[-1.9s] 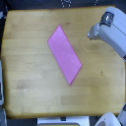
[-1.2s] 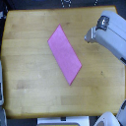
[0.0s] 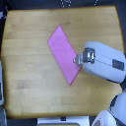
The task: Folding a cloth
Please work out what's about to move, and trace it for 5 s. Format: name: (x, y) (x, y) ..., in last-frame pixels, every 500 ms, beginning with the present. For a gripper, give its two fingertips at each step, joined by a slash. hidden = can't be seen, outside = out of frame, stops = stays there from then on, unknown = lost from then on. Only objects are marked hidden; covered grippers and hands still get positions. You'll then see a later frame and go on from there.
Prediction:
pink cloth: (65, 54) (65, 54) (65, 54) (65, 54) (65, 54) (65, 54) (65, 55) (65, 56) (64, 56) (63, 53) (61, 48)
robot gripper: (77, 64)/(90, 65) (71, 69)/(84, 70) (67, 73)/(80, 74) (66, 75)/(79, 76) (68, 75)/(80, 76) (68, 75)/(80, 76) (68, 77)/(78, 78) (70, 79)/(74, 80) (70, 78)/(73, 78) (68, 71)/(70, 71) (64, 59)/(65, 59)

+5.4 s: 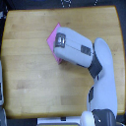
pink cloth: (59, 44) (57, 42) (53, 40) (52, 39) (52, 38) stops
robot gripper: (60, 49)/(62, 49) (52, 41)/(54, 41) (46, 36)/(48, 35) (44, 33)/(46, 33) (44, 33)/(46, 33) (44, 32)/(46, 32) (42, 32)/(49, 31) (40, 33)/(50, 32) (37, 30)/(49, 29) (34, 19)/(47, 19) (33, 5)/(47, 5)

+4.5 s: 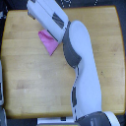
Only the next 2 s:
robot gripper: (34, 19)/(47, 19) (33, 5)/(47, 5) (43, 7)/(57, 8) (60, 21)/(74, 24) (74, 31)/(88, 33)

